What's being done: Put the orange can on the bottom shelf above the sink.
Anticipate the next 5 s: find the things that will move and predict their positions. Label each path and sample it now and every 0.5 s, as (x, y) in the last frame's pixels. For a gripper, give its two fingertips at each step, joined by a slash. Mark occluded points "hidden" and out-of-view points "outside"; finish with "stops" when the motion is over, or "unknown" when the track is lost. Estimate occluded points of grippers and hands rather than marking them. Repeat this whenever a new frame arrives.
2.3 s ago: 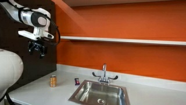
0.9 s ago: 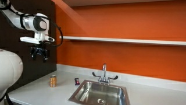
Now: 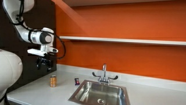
gripper: (48, 72)/(39, 70) (50, 76)/(41, 74) (51, 80)/(42, 79) (50, 85)/(41, 83) (51, 85)/(42, 83) (54, 82)/(46, 81) (56, 81)/(48, 79) (56, 80)/(49, 79) (57, 80)/(50, 78) stops

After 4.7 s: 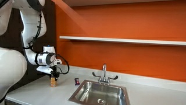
orange can: (53, 81) (52, 79) (50, 74) (48, 68) (48, 61) (48, 54) (49, 47) (52, 40) (56, 34) (60, 30) (65, 29)
gripper: (56, 80)/(51, 79) (56, 78)/(51, 76) (54, 73)/(49, 71) (52, 67)/(47, 65) (51, 60)/(46, 58) (51, 53)/(46, 51) (52, 46)/(47, 44) (55, 39)/(50, 38) (59, 32)/(54, 31) (62, 27)/(57, 26) (66, 24)/(62, 23)

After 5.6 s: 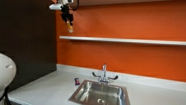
orange can: (70, 27) (73, 28) (74, 29) (75, 30) (76, 30) (76, 31) (76, 32) (77, 32) stops
gripper: (72, 25)/(68, 25) (76, 27)/(72, 26) (77, 28)/(73, 28) (77, 29)/(73, 28) (78, 29)/(74, 29) (78, 30)/(75, 30) (79, 31)/(75, 30) (80, 31)/(76, 30) (81, 32)/(76, 31) (81, 31)/(76, 30) (79, 30)/(74, 30)

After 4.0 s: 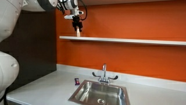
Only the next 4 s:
gripper: (81, 32)/(76, 31) (81, 31)/(76, 30) (79, 30)/(74, 30) (76, 30)/(71, 29) (71, 31)/(65, 30) (63, 33)/(57, 32) (59, 38)/(51, 36) (61, 45)/(52, 44) (59, 53)/(51, 51)

